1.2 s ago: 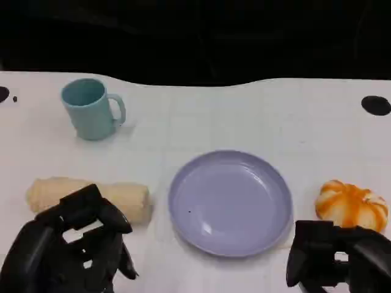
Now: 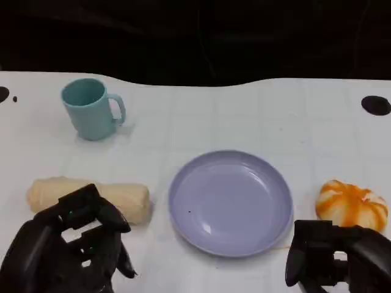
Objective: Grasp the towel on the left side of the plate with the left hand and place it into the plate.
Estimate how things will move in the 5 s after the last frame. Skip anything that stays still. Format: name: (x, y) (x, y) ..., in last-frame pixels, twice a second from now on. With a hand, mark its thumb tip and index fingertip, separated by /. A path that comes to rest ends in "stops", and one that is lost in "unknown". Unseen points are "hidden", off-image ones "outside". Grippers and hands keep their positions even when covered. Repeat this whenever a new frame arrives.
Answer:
rolled beige towel: (89, 201) (89, 201) (89, 201) (89, 200) (91, 198) (102, 190) (119, 180) (168, 175) (201, 184) (224, 194) (229, 197)
left black robot hand: (133, 276)/(129, 230) (127, 227)/(138, 181) (121, 228)/(129, 153) (113, 224)/(116, 163) (111, 219)/(116, 175) (120, 212)/(127, 173) (136, 204)/(144, 163) (181, 199)/(193, 156) (211, 207)/(227, 166) (222, 213)/(237, 146) (206, 212)/(222, 143)

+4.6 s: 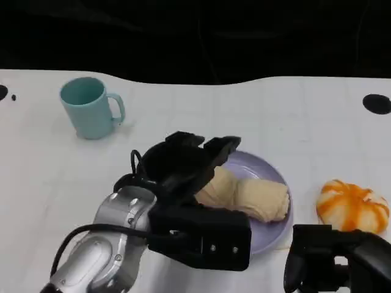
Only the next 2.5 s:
left black robot hand: (224, 214)/(239, 140) (202, 212)/(218, 143) (176, 225)/(186, 167) (149, 257)/(147, 205) (136, 274)/(131, 217) (139, 275)/(134, 220)
right black robot hand: (323, 292)/(288, 291) (322, 292)/(287, 289) (320, 292)/(286, 287) (319, 292)/(285, 287) (324, 292)/(290, 284) (328, 292)/(294, 284)

